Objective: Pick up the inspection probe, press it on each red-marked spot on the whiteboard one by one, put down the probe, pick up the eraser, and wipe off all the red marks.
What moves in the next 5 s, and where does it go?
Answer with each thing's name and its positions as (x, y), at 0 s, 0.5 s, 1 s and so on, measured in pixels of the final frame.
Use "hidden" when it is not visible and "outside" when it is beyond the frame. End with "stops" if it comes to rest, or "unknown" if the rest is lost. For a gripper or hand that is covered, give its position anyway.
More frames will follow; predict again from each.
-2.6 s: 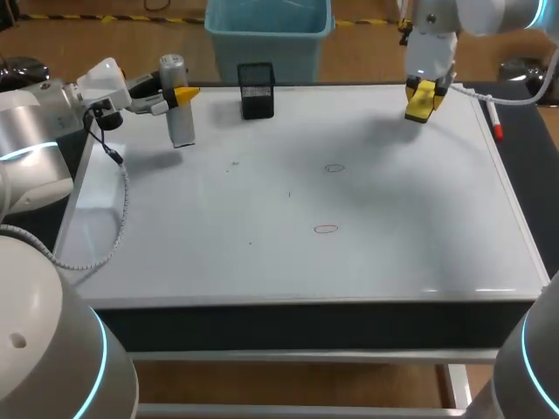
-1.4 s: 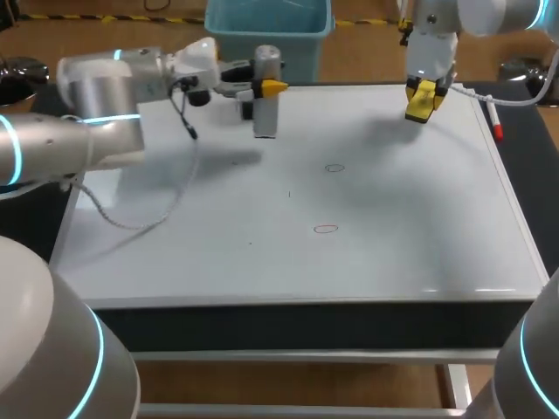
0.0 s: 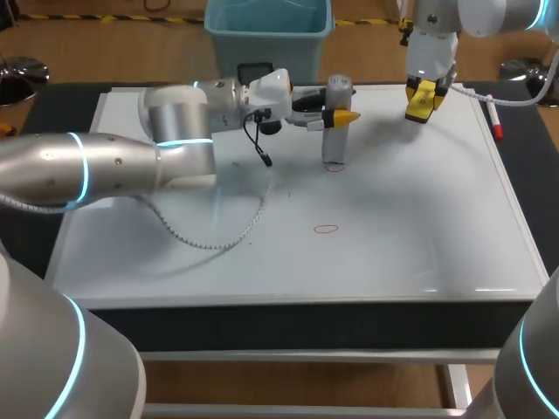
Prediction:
silver cylindrical probe: (336, 120) (337, 125) (338, 129) (338, 129) (338, 129) (318, 121) (278, 114) (228, 114) (205, 118) (200, 119) (200, 120)
yellow whiteboard eraser: (422, 100) (422, 100) (422, 100) (422, 100) (422, 100) (422, 100) (422, 100) (422, 100) (422, 100) (401, 106) (362, 132)
robot's left gripper: (350, 101) (352, 109) (351, 114) (351, 115) (351, 116) (342, 100) (292, 97) (238, 96) (210, 99) stops
robot's right gripper: (425, 102) (425, 102) (425, 102) (425, 102) (425, 102) (425, 102) (425, 102) (425, 102) (425, 102) (407, 104) (357, 134)

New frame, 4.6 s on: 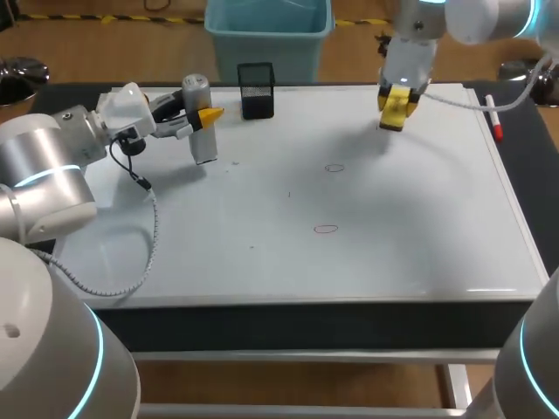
silver cylindrical probe: (200, 120) (200, 120) (200, 120) (200, 120) (200, 120) (200, 120) (200, 120) (200, 120) (200, 120) (224, 126) (255, 134)
yellow whiteboard eraser: (396, 107) (353, 139) (337, 155) (336, 161) (349, 159) (361, 156) (381, 143) (409, 118) (424, 111) stops
robot's left gripper: (208, 99) (208, 99) (208, 99) (208, 99) (208, 99) (208, 99) (208, 99) (208, 99) (208, 99) (208, 99) (236, 103)
robot's right gripper: (398, 109) (351, 139) (337, 160) (329, 162) (333, 167) (359, 159) (378, 146) (411, 116) (427, 113) stops

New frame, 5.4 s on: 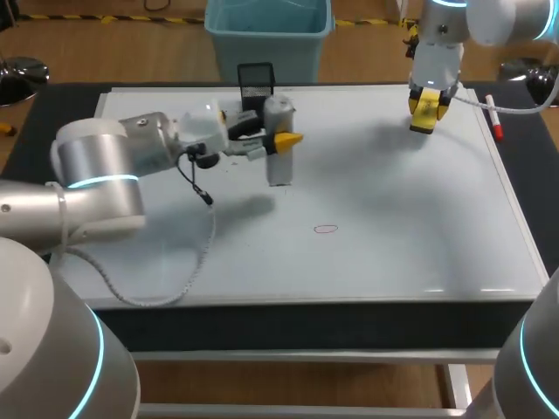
silver cylindrical probe: (279, 141) (302, 161) (324, 182) (326, 187) (326, 191) (326, 192) (323, 185) (308, 172) (264, 156) (220, 140) (207, 139)
robot's left gripper: (290, 122) (328, 148) (337, 164) (340, 170) (339, 175) (340, 178) (340, 178) (318, 152) (262, 124) (221, 117) (213, 119)

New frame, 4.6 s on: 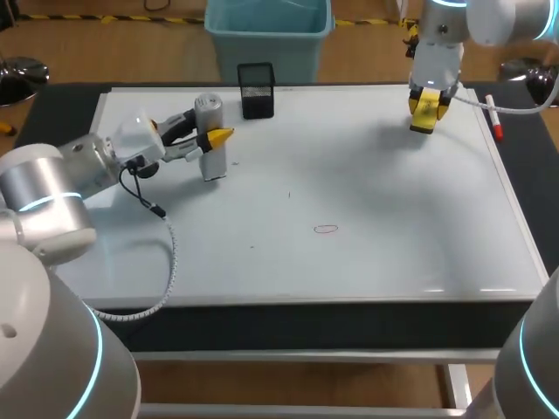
yellow whiteboard eraser: (426, 111) (426, 111) (394, 124) (367, 169) (353, 195) (348, 202) (329, 228) (332, 231) (350, 225) (363, 215) (350, 219)
robot's right gripper: (428, 112) (428, 112) (392, 127) (360, 163) (351, 196) (346, 201) (325, 228) (327, 233) (348, 224) (370, 215) (355, 207)

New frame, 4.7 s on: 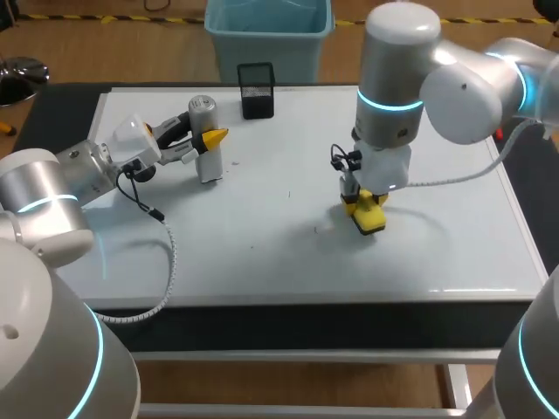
yellow whiteboard eraser: (365, 211) (340, 224) (320, 234) (329, 230) (352, 219) (369, 208) (378, 198) (377, 192) (365, 178) (349, 157) (339, 140)
robot's right gripper: (364, 208) (343, 214) (317, 231) (323, 230) (351, 218) (373, 200) (379, 195) (377, 194) (366, 175) (348, 155) (338, 139)

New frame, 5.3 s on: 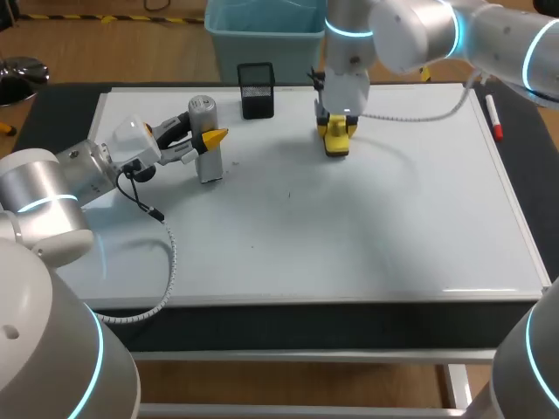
silver cylindrical probe: (206, 140) (206, 140) (206, 140) (206, 140) (206, 140) (206, 140) (203, 132) (201, 124) (199, 107) (203, 54) (217, 26)
robot's left gripper: (213, 119) (213, 119) (213, 119) (213, 119) (213, 119) (213, 119) (213, 119) (213, 119) (203, 84) (205, 30) outside
robot's right gripper: (337, 134) (335, 133) (337, 131) (341, 115) (372, 84) (403, 71) (413, 68) stops

